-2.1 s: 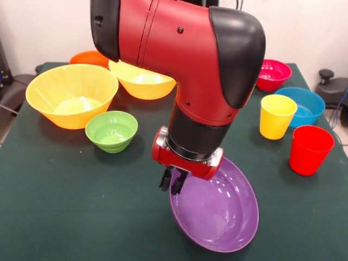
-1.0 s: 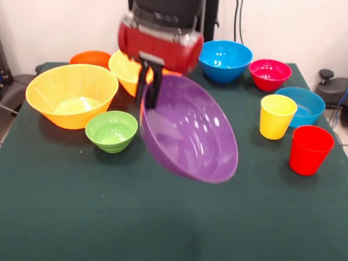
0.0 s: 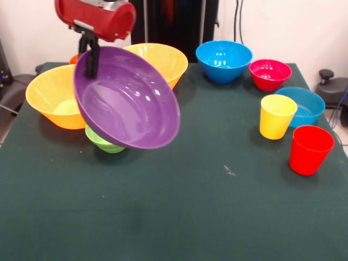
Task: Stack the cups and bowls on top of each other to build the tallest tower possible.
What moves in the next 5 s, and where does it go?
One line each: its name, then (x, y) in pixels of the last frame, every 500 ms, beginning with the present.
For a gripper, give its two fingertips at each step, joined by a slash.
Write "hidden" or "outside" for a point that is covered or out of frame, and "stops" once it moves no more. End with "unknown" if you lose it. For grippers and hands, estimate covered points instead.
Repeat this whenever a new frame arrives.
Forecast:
purple bowl: (126, 98) (103, 80) (109, 77) (116, 75) (112, 69) (107, 63) (108, 62) (100, 61) (85, 59) (81, 58) (85, 59)
gripper: (89, 78)/(89, 78) (71, 64)/(71, 64) (77, 60)/(77, 60) (86, 63)/(86, 63) (81, 54)/(81, 54) (73, 47)/(73, 47) (77, 49)/(77, 49) (72, 51)/(72, 51) (52, 45)/(52, 45) (52, 46)/(52, 46) (56, 47)/(56, 47)

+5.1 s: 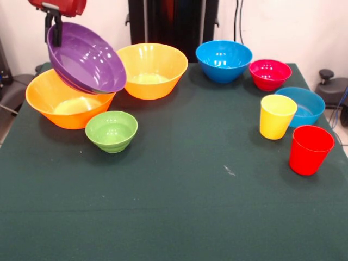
purple bowl: (86, 59) (88, 56) (89, 53) (83, 52) (74, 50) (71, 49) (79, 52) (83, 53) (77, 73) (71, 98) (72, 98)
gripper: (57, 47)/(57, 47) (60, 46)/(60, 46) (60, 42)/(60, 42) (59, 43)/(59, 43) (44, 39)/(44, 39) (43, 39)/(43, 39) (50, 42)/(50, 42) (54, 43)/(54, 43) (60, 45)/(41, 41) stops

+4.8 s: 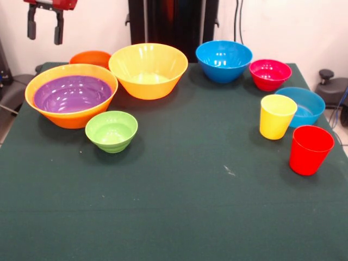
gripper: (59, 45)/(40, 41) (64, 47)/(45, 43) (96, 61)/(74, 58) (125, 83)/(101, 80) (116, 90)/(93, 87) (112, 97)/(90, 94) (108, 100)/(86, 96) (112, 105)/(90, 101) (109, 108)/(87, 104) stops

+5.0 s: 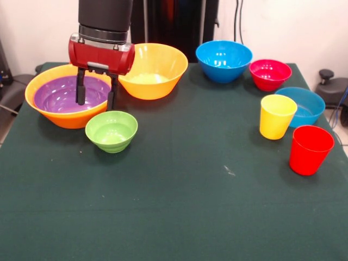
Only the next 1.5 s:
gripper: (110, 110)/(88, 106) (116, 109)/(94, 105) (160, 113)/(138, 110) (178, 115)/(156, 111)

